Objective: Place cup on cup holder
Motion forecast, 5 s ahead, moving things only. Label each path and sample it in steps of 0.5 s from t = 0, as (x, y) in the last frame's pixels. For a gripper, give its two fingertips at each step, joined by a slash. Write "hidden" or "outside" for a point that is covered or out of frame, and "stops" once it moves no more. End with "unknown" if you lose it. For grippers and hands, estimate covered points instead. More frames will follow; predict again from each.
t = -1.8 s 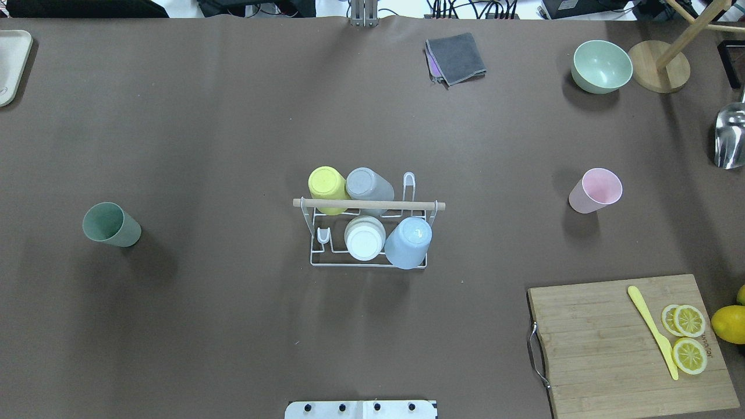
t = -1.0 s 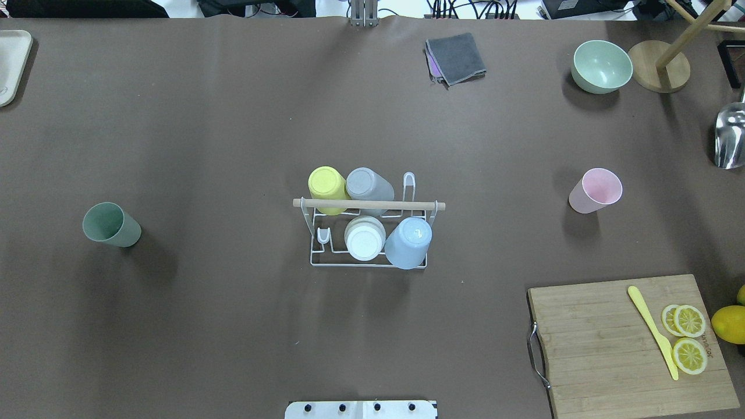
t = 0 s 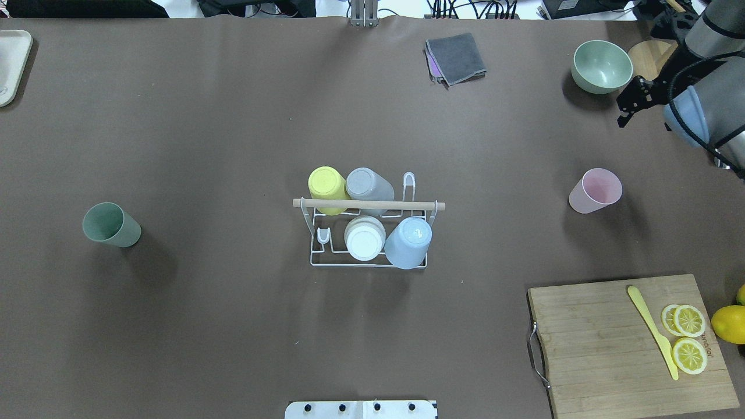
pink cup: (596, 191) (596, 191) (596, 191) (596, 191) (596, 191) (596, 191) (596, 191) (596, 191) (596, 191) (599, 183) (603, 166)
robot's left gripper: outside outside outside outside outside/(19, 33) (27, 73)/(76, 69) (69, 113)/(117, 110) (89, 161)/(136, 161) (87, 190)/(135, 191) (89, 200)/(136, 203) (96, 213)/(141, 217)
robot's right gripper: (621, 125)/(666, 127) (586, 126)/(629, 127) (573, 148)/(615, 148) (575, 163)/(616, 161) (578, 170)/(618, 166) (570, 175)/(610, 172) (565, 182)/(603, 181) (568, 187)/(606, 184) (569, 196)/(604, 193) (572, 203)/(601, 201) (577, 177)/(605, 174)

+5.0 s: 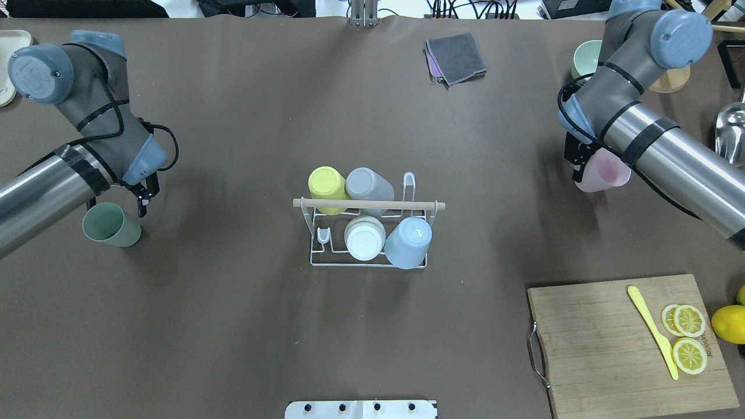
pink cup: (604, 169) (590, 128) (578, 93) (572, 74) (580, 70) (588, 66) (551, 80) (513, 90) (481, 108) (452, 132) (424, 156)
green cup: (112, 225) (106, 232) (101, 236) (98, 224) (87, 171) (76, 119) (74, 74) (61, 31) (78, 13) (116, 10) (154, 8)
robot's left gripper: (95, 212)/(141, 216) (89, 232)/(134, 236) (92, 243)/(127, 247) (90, 233)/(124, 235) (81, 178)/(114, 178) (71, 121)/(103, 120) (73, 77)/(103, 72) (60, 26)/(88, 20) outside outside outside
robot's right gripper: (577, 180)/(605, 178) (564, 134)/(585, 133) (555, 91)/(564, 98) (553, 71)/(546, 74) (571, 62)/(551, 53) (588, 72)/(566, 50) (551, 92)/(534, 60) (512, 106)/(498, 72) (466, 111)/(453, 75) (429, 147)/(415, 112) (411, 179)/(396, 144)

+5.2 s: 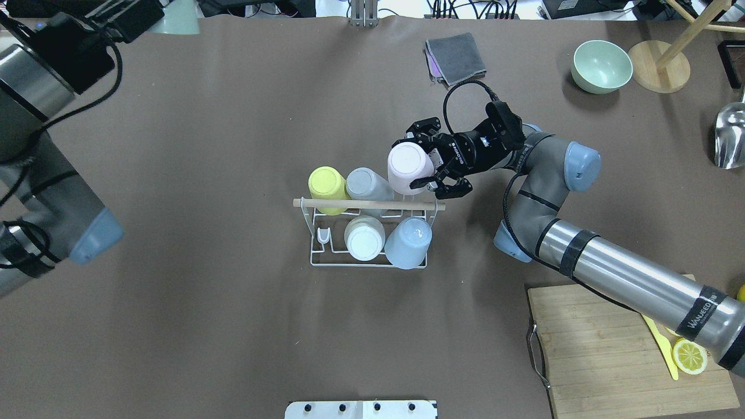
pink cup: (410, 168) (414, 160) (416, 156) (412, 178) (410, 190) stops
green cup: (173, 7) (241, 83) (290, 149) (305, 180) (311, 192) (315, 198) (316, 208) (318, 229) (318, 237) stops
robot's left gripper: outside (235, 69)/(259, 75) (281, 138)/(309, 147) (295, 170)/(324, 180) (298, 177)/(327, 187) (305, 183)/(333, 194) (303, 187)/(331, 198) (291, 182)/(329, 196) (282, 170)/(319, 184) (224, 117)/(262, 130) (139, 62)/(178, 75)
robot's right gripper: (410, 184)/(395, 149) (413, 179)/(398, 144) (415, 172)/(401, 136) (421, 174)/(402, 128) (430, 150)/(412, 102) (462, 87)/(443, 49) (499, 15)/(476, 11) (499, 18)/(483, 44) (489, 47)/(489, 81) (495, 87)/(512, 117) (543, 147)/(576, 153)

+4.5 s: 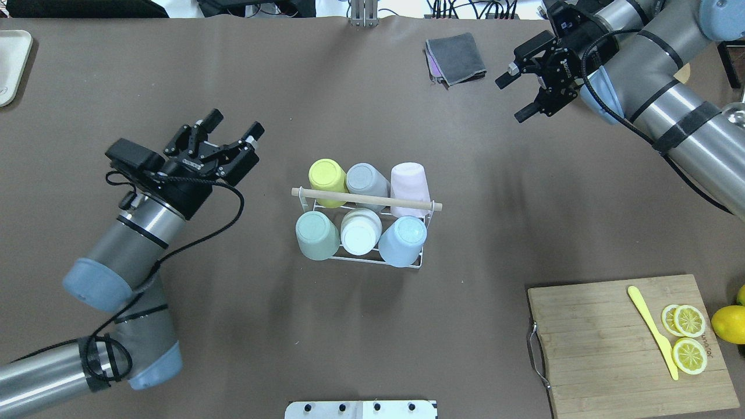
robot's left gripper: (218, 110)/(256, 124) (133, 61)/(172, 73) (82, 64)/(123, 72) (31, 90)/(76, 97) outside/(17, 124) outside outside outside outside outside outside
robot's right gripper: (496, 92)/(515, 121) (549, 150)/(583, 154) (614, 164)/(650, 152) (693, 144)/(736, 136) outside outside outside outside outside stops

